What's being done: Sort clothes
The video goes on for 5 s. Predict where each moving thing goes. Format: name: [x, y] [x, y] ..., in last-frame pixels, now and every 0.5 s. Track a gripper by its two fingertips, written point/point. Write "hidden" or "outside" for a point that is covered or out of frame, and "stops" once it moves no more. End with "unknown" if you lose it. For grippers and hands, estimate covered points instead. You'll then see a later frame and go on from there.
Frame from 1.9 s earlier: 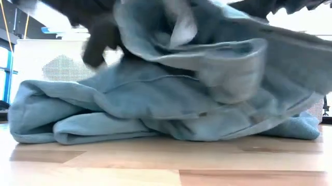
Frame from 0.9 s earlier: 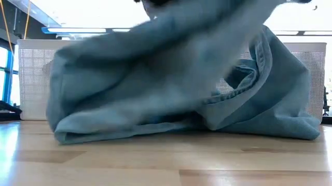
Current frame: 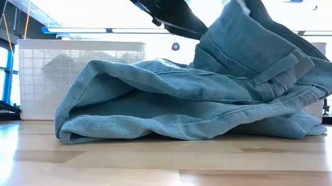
light blue jeans: [200, 85] [211, 100] [211, 104] [189, 90] [172, 74] [177, 72] [139, 73] [105, 80] [113, 90] [116, 87] [117, 80]
left gripper: [209, 41]/[212, 34] [210, 104]/[219, 98] [211, 122]/[218, 118] [197, 78]/[201, 75] [182, 34]/[186, 31] outside outside outside [175, 51]/[179, 49] outside outside

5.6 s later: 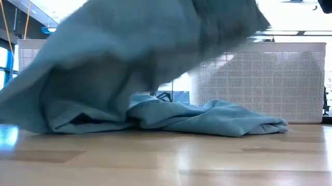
light blue jeans: [119, 72] [115, 82] [110, 91] [113, 95] [114, 96] [108, 94] [106, 85] [106, 74] [113, 92] [114, 97] [116, 99]
left gripper: outside outside [165, 93]/[171, 85] [164, 112]/[173, 106] [165, 116]/[172, 113] [160, 106]/[165, 104] outside outside [160, 49]/[166, 46] [162, 83]/[167, 78] [154, 110]/[164, 104]

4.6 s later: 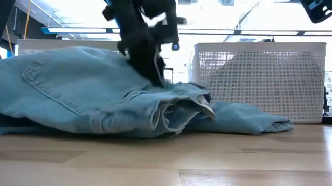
light blue jeans: [114, 97] [117, 99] [119, 99] [143, 67] [130, 3] [115, 23] [100, 44] [86, 65] stops
left gripper: [162, 90]/[167, 84] [151, 115]/[163, 110] [158, 116]/[163, 114] [171, 41]/[175, 39] outside outside outside [86, 75]/[93, 73] [111, 48]/[120, 46] [127, 60]/[134, 58] [128, 60]/[133, 58]

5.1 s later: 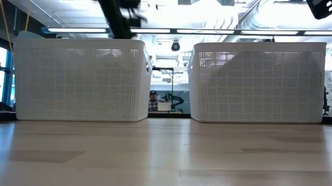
light blue jeans: [83, 66] [81, 68] [85, 71] [87, 73] [88, 73] stops
white mesh basket: [82, 81] [83, 81] [89, 81] [90, 80] [91, 80] stops
left gripper: [127, 59]/[132, 57] [109, 66]/[114, 63] [102, 65]/[107, 62] [104, 28]/[108, 26] [103, 8]/[106, 6] [97, 13]/[100, 11] [91, 18]/[94, 16] [86, 17]/[88, 16] [82, 8]/[84, 7] [79, 2]/[82, 2] [80, 12]/[82, 9]
right gripper: outside outside outside outside outside outside outside [270, 27]/[271, 24] [267, 38]/[268, 35] [264, 47]/[265, 43] [264, 47]/[265, 43]

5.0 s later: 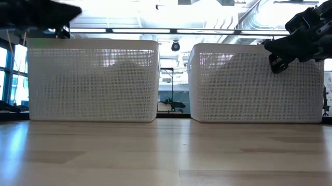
left gripper: [80, 12]/[82, 9] [82, 13]/[84, 10] [82, 7]/[84, 4] [62, 4]/[64, 1] [62, 15]/[64, 12] [66, 24]/[68, 20] [70, 30]/[71, 27] [73, 37]/[75, 34] [75, 41]/[76, 38] [76, 45]/[78, 42] [76, 43]/[77, 40]
right gripper: [264, 47]/[265, 43] [264, 47]/[265, 43] [264, 47]/[265, 44] [265, 48]/[265, 44] [263, 48]/[264, 44] [265, 48]/[266, 44] [268, 48]/[269, 45] [271, 49]/[271, 45] [268, 50]/[269, 46] [266, 51]/[267, 47] [266, 48]/[267, 45]

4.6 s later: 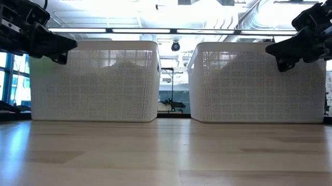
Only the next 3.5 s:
left gripper: [76, 45]/[78, 42] [76, 43]/[77, 40] [75, 40]/[77, 37] stops
right gripper: [266, 51]/[266, 48] [266, 48]/[267, 44] [267, 44]/[268, 40] [267, 40]/[268, 37] stops

